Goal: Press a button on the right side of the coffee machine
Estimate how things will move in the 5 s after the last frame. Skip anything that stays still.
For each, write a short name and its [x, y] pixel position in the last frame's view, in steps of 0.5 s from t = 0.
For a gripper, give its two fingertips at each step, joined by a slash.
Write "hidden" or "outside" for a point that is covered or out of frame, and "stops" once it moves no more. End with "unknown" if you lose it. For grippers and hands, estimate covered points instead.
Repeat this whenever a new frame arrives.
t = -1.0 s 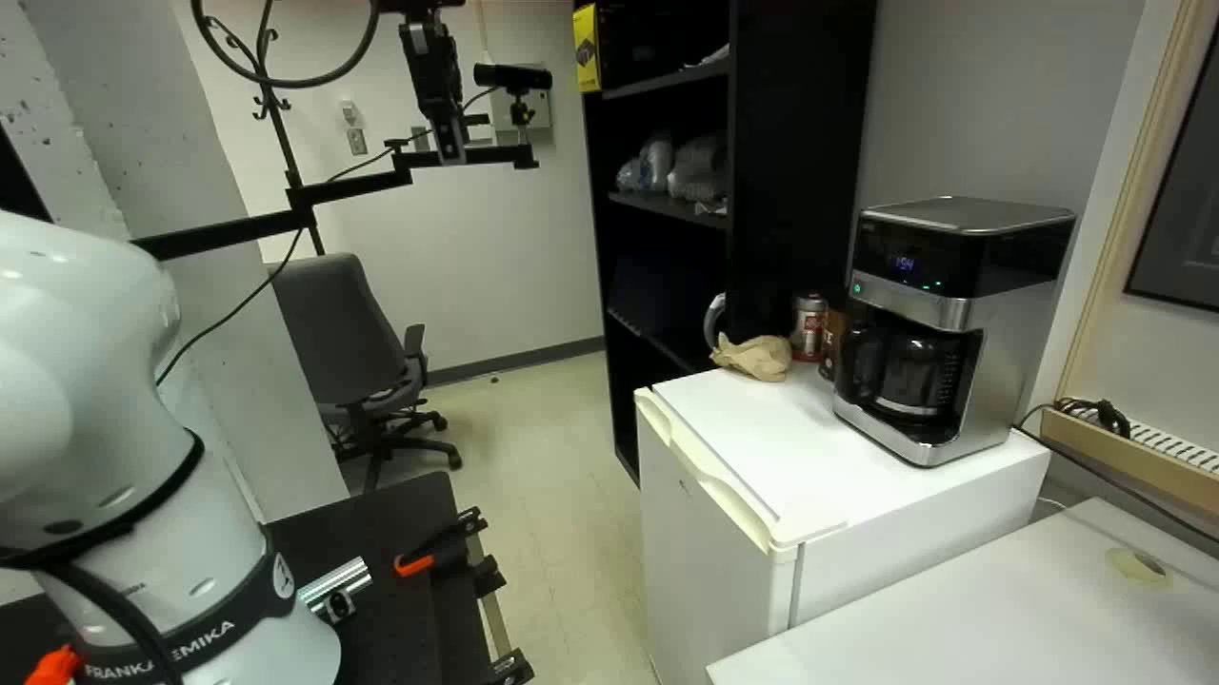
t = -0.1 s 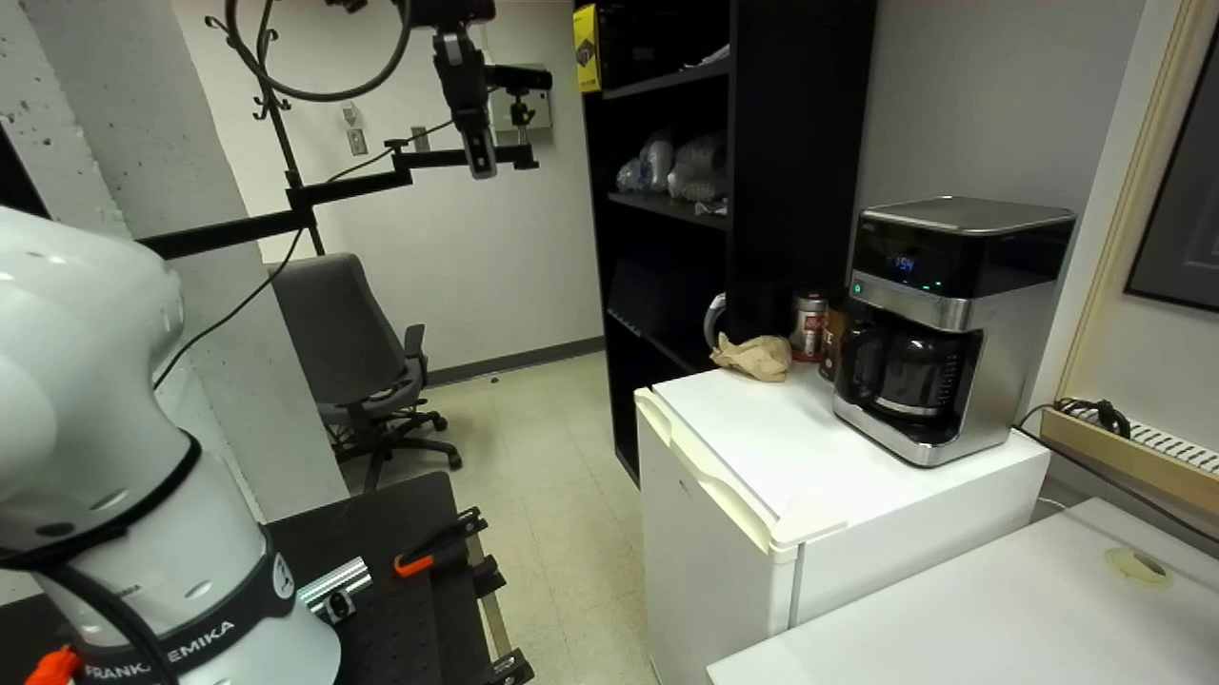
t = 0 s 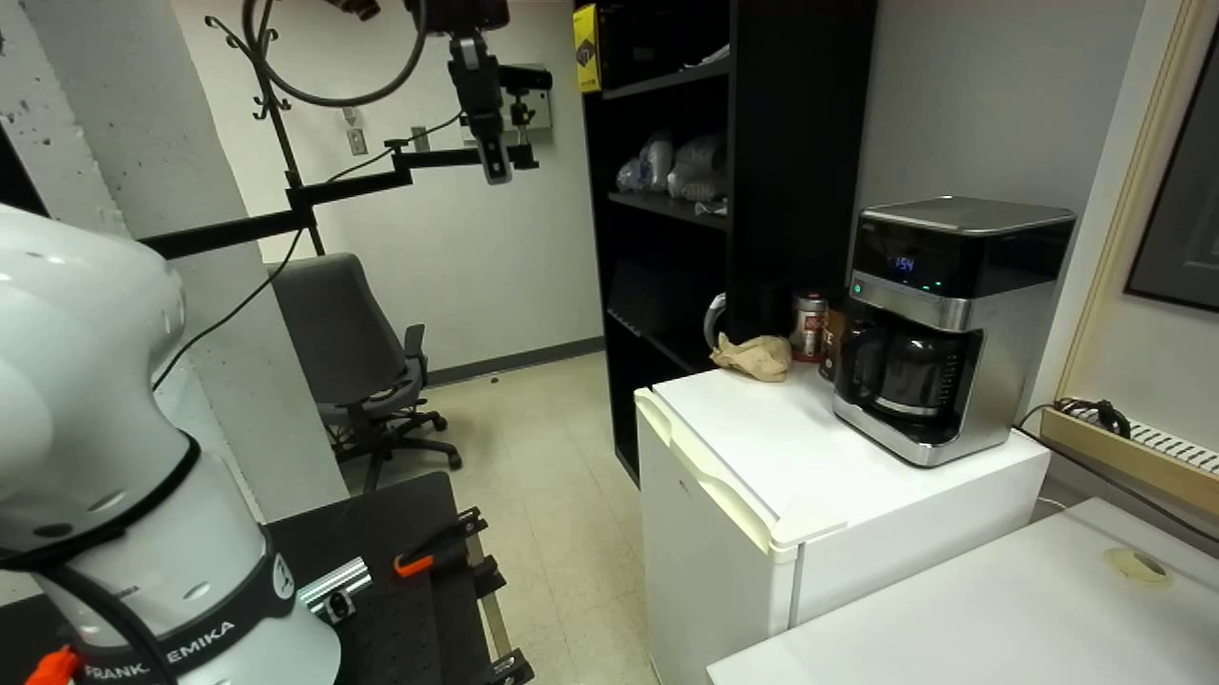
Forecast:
gripper: [505, 183]/[504, 169] [650, 258]/[622, 246] [792, 301]/[751, 287] [871, 302]/[856, 298] [899, 291]/[898, 291] [907, 302]/[906, 302] [905, 305]/[904, 305] [918, 298]/[917, 298] [921, 299]/[920, 299] stops

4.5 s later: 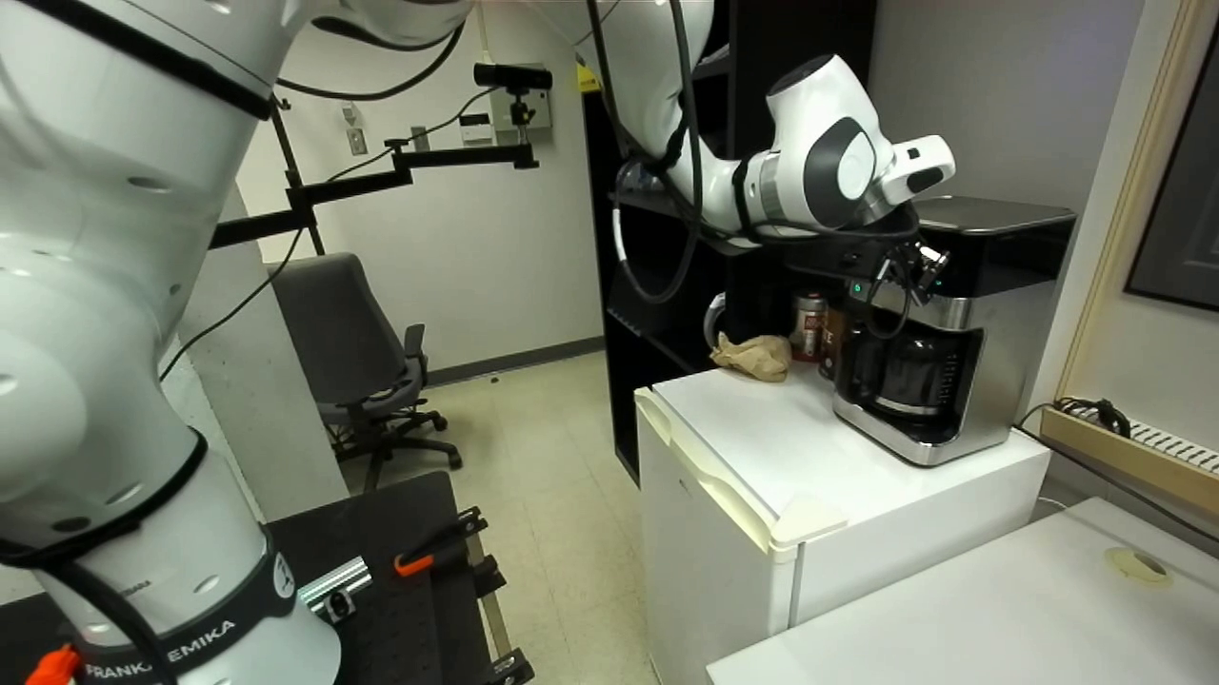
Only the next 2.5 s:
gripper: [925, 302]/[924, 301] [928, 302]/[927, 302] [936, 303]/[935, 303] [936, 308]/[935, 308] [907, 322]/[906, 322] [865, 325]/[864, 325]

